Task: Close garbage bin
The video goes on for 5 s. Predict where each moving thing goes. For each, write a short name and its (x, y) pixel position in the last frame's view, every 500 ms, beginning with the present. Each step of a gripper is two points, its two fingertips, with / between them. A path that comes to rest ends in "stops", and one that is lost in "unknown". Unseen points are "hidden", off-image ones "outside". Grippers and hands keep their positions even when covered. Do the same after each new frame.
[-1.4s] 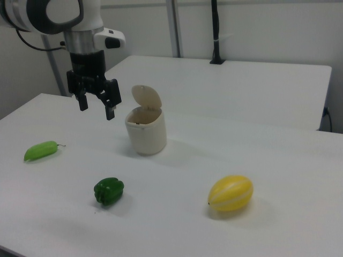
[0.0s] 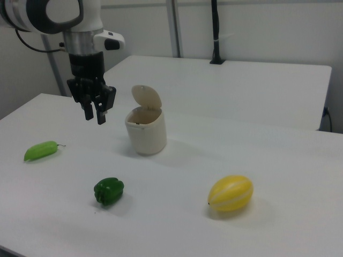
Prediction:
beige garbage bin lid: (147, 97) (147, 97) (147, 97) (147, 97) (147, 97) (147, 97) (147, 97) (146, 100) (145, 105) (144, 110) (145, 113)
gripper: (102, 123)/(91, 119) (102, 117)/(99, 116) (115, 104)/(112, 103) (130, 96)/(130, 96) (143, 93)/(143, 93) (144, 73)/(144, 73) (155, 75)/(155, 75) (153, 80)/(152, 80) (147, 95)/(147, 95) (143, 107)/(143, 107) (144, 115)/(144, 115)

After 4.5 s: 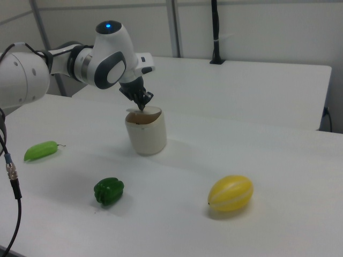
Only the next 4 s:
gripper: (143, 108)/(143, 108) (144, 115)/(144, 115) (145, 116)/(145, 116) (145, 117)/(145, 117) (140, 117)/(140, 117) (123, 120)/(120, 119) (114, 127)/(102, 123) (114, 131)/(94, 123) (111, 129)/(90, 121)

